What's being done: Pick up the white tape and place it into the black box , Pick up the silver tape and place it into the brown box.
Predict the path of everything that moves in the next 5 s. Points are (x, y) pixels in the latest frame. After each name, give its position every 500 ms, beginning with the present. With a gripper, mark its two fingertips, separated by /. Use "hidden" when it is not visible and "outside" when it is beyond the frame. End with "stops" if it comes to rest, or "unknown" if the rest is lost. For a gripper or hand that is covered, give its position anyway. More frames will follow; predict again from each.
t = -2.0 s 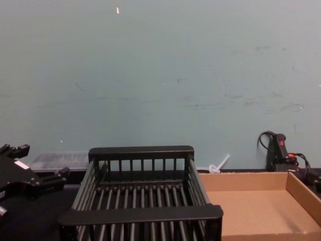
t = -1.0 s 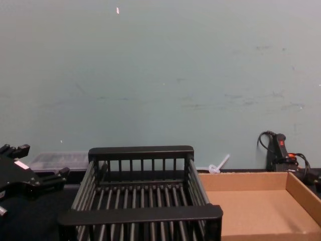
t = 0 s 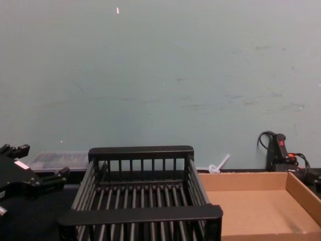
robot's right gripper: (311, 170)/outside (311, 169)/outside (306, 169)/outside (303, 186)/outside (314, 226)/outside outside outside outside outside outside outside

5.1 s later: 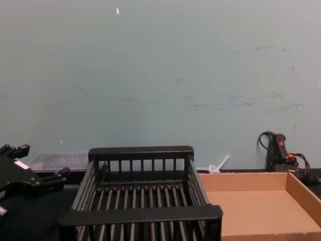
silver tape roll: hidden hidden hidden hidden hidden (311, 213) (292, 184) (272, 175) (268, 189) (267, 203) (266, 210)
robot's right gripper: outside outside outside outside outside outside (298, 164)/(303, 162) (277, 158)/(281, 156) (273, 172)/(278, 170) (270, 171)/(279, 168) (262, 174)/(285, 166)

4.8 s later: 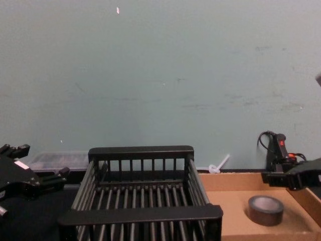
robot's right gripper: (265, 173)/(282, 166) (259, 175)/(289, 164) (259, 175)/(289, 164) (262, 170)/(291, 158) (274, 194)/(302, 175) outside/(291, 222) outside outside outside outside outside

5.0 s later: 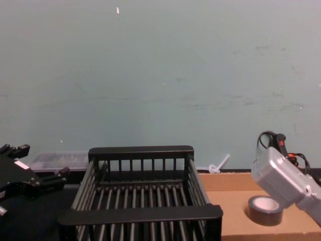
white tape roll: hidden hidden hidden hidden hidden (182, 240) (173, 206) (162, 164) (156, 160) (154, 167) (152, 195)
robot's right gripper: outside outside outside outside outside outside/(193, 239) (181, 172)/(183, 168) (170, 135)/(172, 133) (164, 144)/(167, 142) (164, 152)/(168, 151) (160, 153)/(169, 148)

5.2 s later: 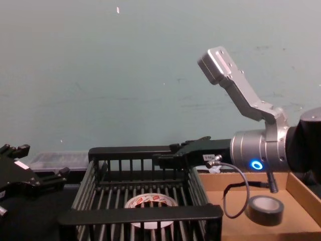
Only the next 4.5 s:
robot's right gripper: (156, 155)/(171, 147) (150, 158)/(176, 144) (150, 158)/(177, 144) (156, 149)/(184, 136) (196, 142)/(224, 130) (251, 160)/(282, 148) (270, 170)/(304, 156) stops

